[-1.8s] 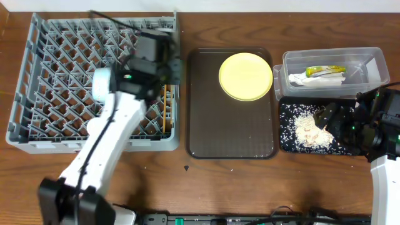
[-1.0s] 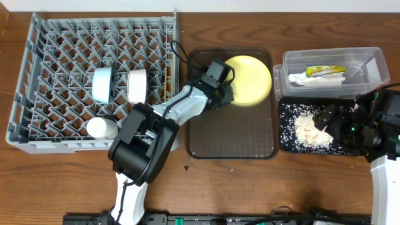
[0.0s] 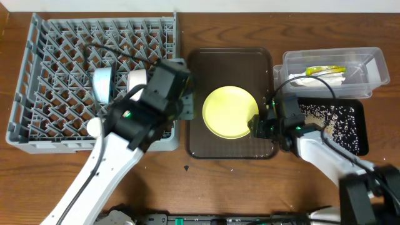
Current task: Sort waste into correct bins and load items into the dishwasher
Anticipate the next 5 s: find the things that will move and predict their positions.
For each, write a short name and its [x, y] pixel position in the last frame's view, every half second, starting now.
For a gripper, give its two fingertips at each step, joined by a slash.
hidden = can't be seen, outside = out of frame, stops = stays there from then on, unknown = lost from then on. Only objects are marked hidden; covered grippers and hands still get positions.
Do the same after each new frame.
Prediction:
yellow plate: [231, 112] [241, 111] [250, 109] [252, 108] [242, 109] [228, 111] [215, 113] hidden hidden hidden hidden
robot's left gripper: [174, 98]/[192, 98] [166, 104]/[192, 103] [200, 106]/[227, 109] [193, 111]/[220, 113] [191, 108]/[218, 111] [204, 105]/[228, 109] [206, 110]/[209, 110] [90, 83]/[94, 83] [61, 71]/[65, 72] [76, 74]/[79, 75] [70, 74]/[85, 79]
robot's right gripper: [249, 124]/[261, 126] [261, 119]/[261, 119] [271, 107]/[271, 107] [279, 105]/[279, 105] [281, 105]/[281, 105] [269, 105]/[269, 105] [258, 108]/[266, 105] [259, 112]/[268, 110] [262, 108]/[273, 108] stops

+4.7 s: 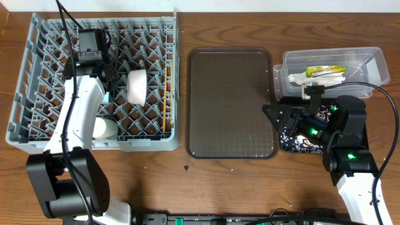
robot's left gripper: [74, 76]/[77, 77] [65, 72]/[92, 81] [71, 64]/[106, 68] [103, 94]/[140, 93] [99, 100]/[137, 98] [99, 100]/[137, 98] [100, 100]/[138, 98] [100, 100]/[138, 98] [100, 100]/[138, 98] [99, 101]/[137, 98] [84, 121]/[114, 109]
robot's right gripper: [264, 107]/[276, 106] [264, 107]/[276, 106] [265, 109]/[277, 110] [284, 97]/[314, 92] [282, 104]/[312, 101] [282, 108]/[317, 89] [284, 137]/[320, 121] [279, 136]/[313, 122] stops

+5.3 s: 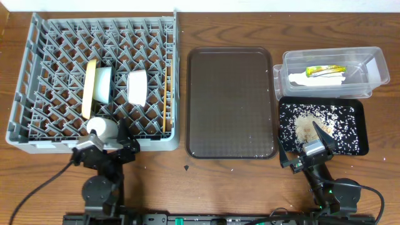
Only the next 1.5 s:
robot's left gripper: [96, 131]/[123, 121] [105, 133]/[130, 124] stops

